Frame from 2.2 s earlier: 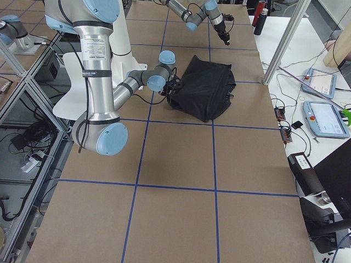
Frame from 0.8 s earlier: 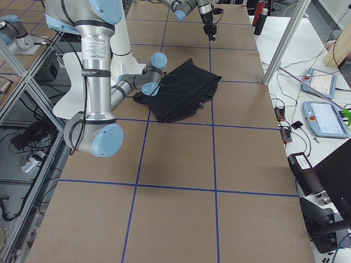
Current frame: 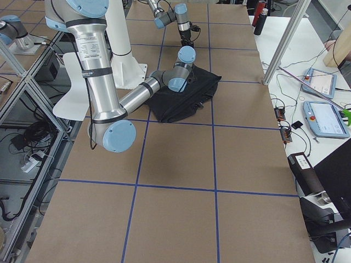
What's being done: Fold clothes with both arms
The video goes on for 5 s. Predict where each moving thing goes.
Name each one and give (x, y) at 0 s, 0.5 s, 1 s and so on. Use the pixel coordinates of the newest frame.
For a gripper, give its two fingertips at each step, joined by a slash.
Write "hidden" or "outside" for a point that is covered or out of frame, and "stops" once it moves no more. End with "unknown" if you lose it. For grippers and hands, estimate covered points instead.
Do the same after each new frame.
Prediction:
black t-shirt: (181, 91) (181, 91) (181, 91) (181, 91) (182, 90) (195, 85) (206, 81) (206, 82) stops
robot's left gripper: (187, 55)/(190, 56) (187, 58)/(190, 59) (187, 58)/(190, 60) (188, 61)/(191, 62) (192, 61)/(192, 61) (213, 53)/(213, 53) (235, 57)/(235, 57) (237, 56)/(240, 58) (224, 46)/(227, 47) (213, 36)/(215, 37) (207, 30)/(209, 32)
robot's right gripper: (185, 73)/(172, 79) (187, 75)/(174, 81) (187, 76)/(174, 82) (186, 76)/(174, 82) (186, 75)/(174, 81) (187, 75)/(174, 80) (194, 72)/(182, 79) (201, 69)/(190, 78) (192, 70)/(184, 80) (176, 78)/(175, 88) (171, 85)/(172, 90)

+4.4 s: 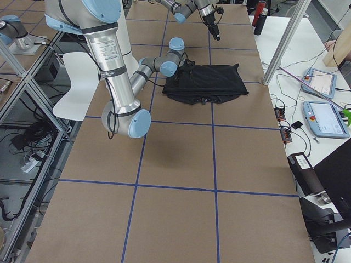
robot's left gripper: (215, 39)/(218, 40) (207, 31)/(210, 32) (206, 30)/(208, 32) stops
robot's right gripper: (180, 76)/(177, 86) (172, 83)/(173, 90) (170, 87)/(172, 90) (171, 88)/(172, 90) (171, 89)/(171, 89) (171, 88)/(171, 88) (164, 94)/(164, 94) (165, 92)/(165, 92) (164, 90)/(162, 95) (167, 87)/(162, 92) (168, 90)/(162, 95)

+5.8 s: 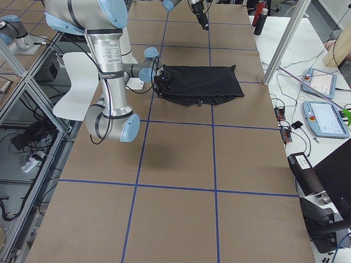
robot's left gripper: (204, 29)/(207, 30) (204, 29)/(207, 30) (204, 29)/(207, 30) (204, 29)/(207, 30) (204, 29)/(207, 30) (204, 29)/(206, 30) (202, 30)/(206, 30) (197, 36)/(203, 35) (184, 47)/(190, 45) (171, 56)/(177, 56) (161, 62)/(166, 63)

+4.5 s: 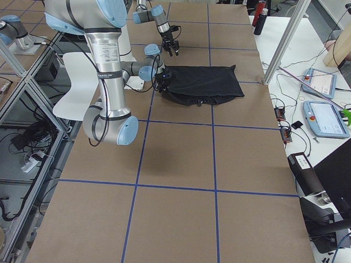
robot's left gripper: (171, 56)/(177, 56) (161, 62)/(166, 63) (158, 65)/(163, 65) (159, 65)/(164, 65) (161, 66)/(165, 66) (164, 66)/(164, 66) (165, 61)/(165, 61) (164, 52)/(164, 52) (164, 49)/(164, 49) (167, 48)/(167, 48) (183, 46)/(183, 46)
robot's right gripper: (167, 91)/(167, 92) (166, 91)/(166, 91) (167, 91)/(167, 91) (167, 91)/(167, 91) (167, 91)/(167, 91) (167, 91)/(166, 91) (166, 92)/(166, 92) (161, 88)/(161, 88) (161, 81)/(161, 81) (171, 80)/(171, 80) (188, 80)/(188, 80)

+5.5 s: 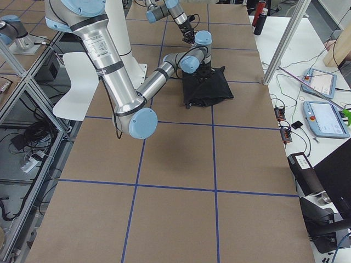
black t-shirt: (206, 85) (210, 86) (213, 86) stops
robot's left gripper: (196, 47)/(196, 47) (209, 50)/(209, 50) (226, 55)/(226, 55) (234, 53)/(240, 51) (227, 48)/(237, 46) (213, 33)/(217, 34) (208, 14)/(205, 18) outside/(202, 4) outside/(200, 1) stops
robot's right gripper: (204, 81)/(204, 81) (218, 81)/(218, 81) (230, 90)/(230, 90) (249, 89)/(243, 91) (253, 89)/(241, 96) (244, 105)/(236, 116) (233, 132)/(230, 148) (211, 161)/(211, 180) (207, 164)/(208, 183) (206, 163)/(206, 182) (203, 159)/(204, 178)

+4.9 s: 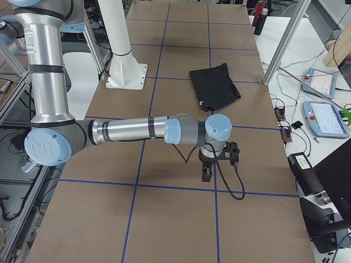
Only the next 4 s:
robot's right gripper: (204, 159)/(204, 178) (201, 157)/(201, 176) (200, 154)/(200, 172) stops

